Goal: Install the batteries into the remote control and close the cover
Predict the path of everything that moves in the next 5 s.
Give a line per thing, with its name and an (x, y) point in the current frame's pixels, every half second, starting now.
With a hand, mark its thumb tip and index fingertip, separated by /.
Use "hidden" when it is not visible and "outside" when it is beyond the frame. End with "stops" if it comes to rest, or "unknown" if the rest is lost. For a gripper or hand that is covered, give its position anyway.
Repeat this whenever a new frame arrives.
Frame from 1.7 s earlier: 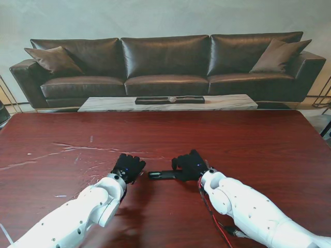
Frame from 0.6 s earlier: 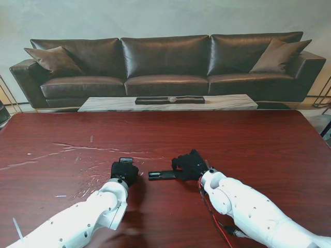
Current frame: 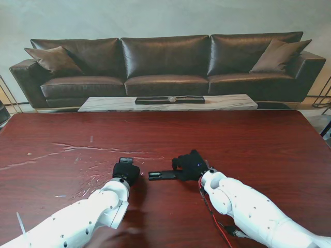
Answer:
left robot hand: (137, 175)/(138, 170) (139, 174)/(140, 170) (140, 174)/(142, 169) (140, 174)/(141, 169) (142, 172)/(144, 166) (148, 172)/(152, 165) (153, 172)/(158, 165) (155, 173)/(160, 167) stops

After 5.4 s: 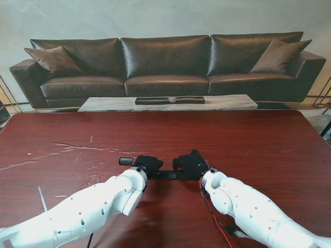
left robot hand: (157, 173)/(161, 165) (153, 171)/(156, 162) (149, 172)/(151, 165) (149, 173)/(151, 167) (150, 174)/(152, 168) (152, 174)/(154, 169) (153, 174)/(155, 169) (154, 174)/(156, 169) stops

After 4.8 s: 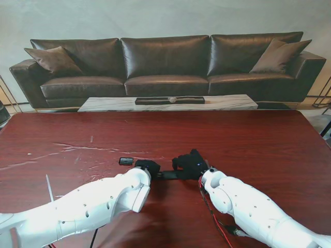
left robot hand: (157, 175)/(159, 169) (155, 174)/(157, 169) (151, 173)/(154, 167) (152, 173)/(154, 168) (153, 173)/(155, 168) (153, 173)/(155, 168) (152, 173)/(154, 168) (147, 170)/(151, 162) (139, 165)/(143, 155) (129, 160)/(134, 151) (124, 158)/(128, 150)

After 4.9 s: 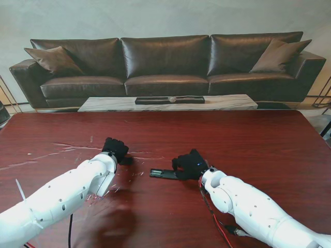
black battery cover: (126, 161) (126, 161) (126, 161) (127, 161) (127, 161) (131, 161) (142, 161) (156, 166) stops
left robot hand: (124, 158)/(128, 149) (125, 162)/(127, 153) (127, 164)/(130, 158) (128, 163)/(132, 156) (129, 163)/(133, 157) (133, 163)/(137, 158) (143, 162)/(149, 158) (155, 168)/(161, 163) (155, 169)/(161, 165) (154, 170)/(160, 166) (153, 169)/(158, 163)

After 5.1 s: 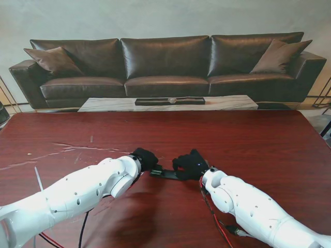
black battery cover: (156, 168) (156, 170) (151, 173) (149, 175) (151, 177) (155, 176) stops
left robot hand: (153, 169)/(157, 163) (152, 172)/(158, 166) (150, 174)/(156, 168) (149, 177)/(156, 169) (152, 179)/(157, 170) (153, 177)/(158, 168) (154, 174)/(159, 166) (154, 172)/(160, 164) (154, 171)/(160, 164) (153, 173)/(158, 165) (151, 171)/(152, 162)

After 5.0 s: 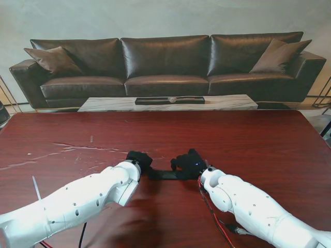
left robot hand: (151, 171)/(152, 162) (149, 174)/(153, 166) (151, 174)/(155, 167) (152, 174)/(155, 166) (153, 173)/(156, 166) (154, 171)/(155, 164) (153, 163)/(151, 155) (147, 158)/(146, 146) (139, 167)/(141, 150) (136, 171)/(137, 153) (134, 171)/(136, 154)

